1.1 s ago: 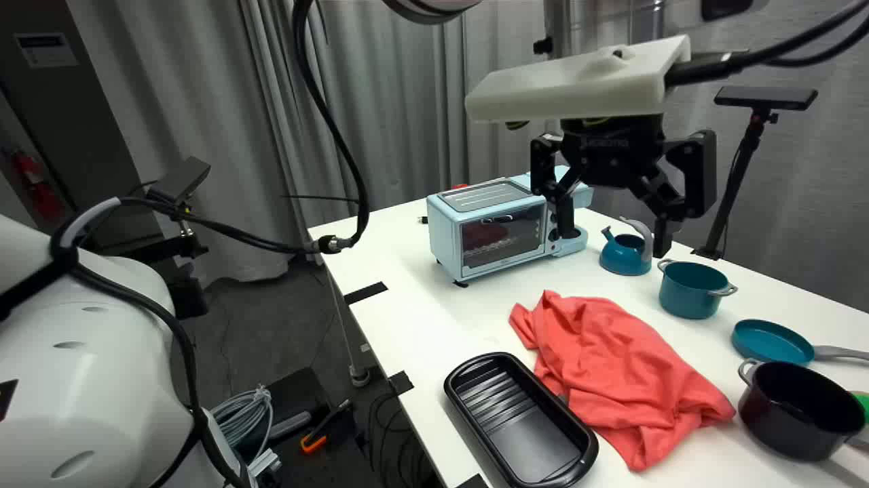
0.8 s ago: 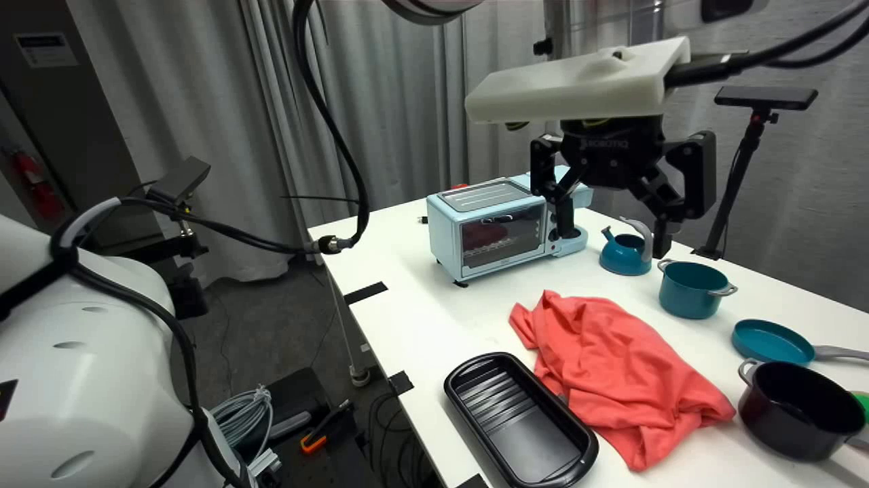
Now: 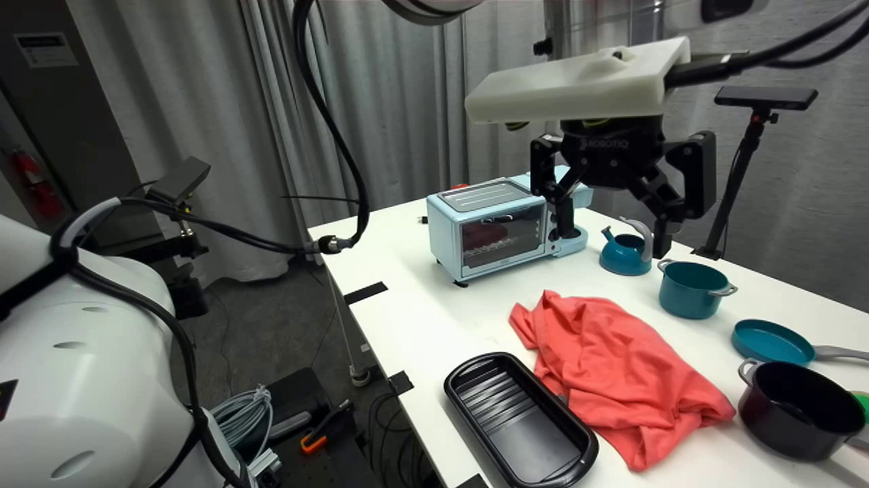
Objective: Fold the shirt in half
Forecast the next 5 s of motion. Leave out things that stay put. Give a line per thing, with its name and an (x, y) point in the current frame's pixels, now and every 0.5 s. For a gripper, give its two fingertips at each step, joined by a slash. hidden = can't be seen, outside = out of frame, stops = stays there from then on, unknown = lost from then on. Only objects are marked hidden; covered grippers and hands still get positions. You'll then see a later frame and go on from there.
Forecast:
red shirt: (619, 373) (619, 373) (619, 373) (619, 373) (619, 373) (619, 373) (619, 373) (620, 374) (620, 375) (620, 374) (611, 357)
gripper: (661, 254)/(572, 235) (661, 254)/(572, 235) (660, 255)/(572, 236) (630, 285)/(561, 265) (619, 341)/(562, 319) (680, 388)/(622, 355) (722, 409)/(662, 369) (709, 430)/(654, 388) (685, 451)/(639, 407) (681, 442)/(659, 422) (668, 391)/(662, 385)

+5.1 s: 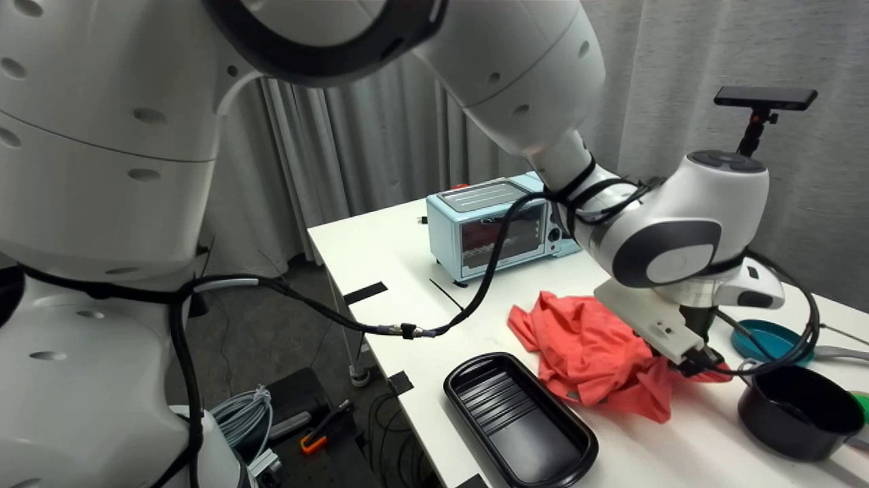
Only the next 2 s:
red shirt: (610, 355) (595, 307) (557, 310) stops
gripper: (666, 377)/(660, 372) (618, 269)/(612, 266) (540, 262)/(526, 259) (561, 276)/(521, 271) (568, 257)/(522, 248)

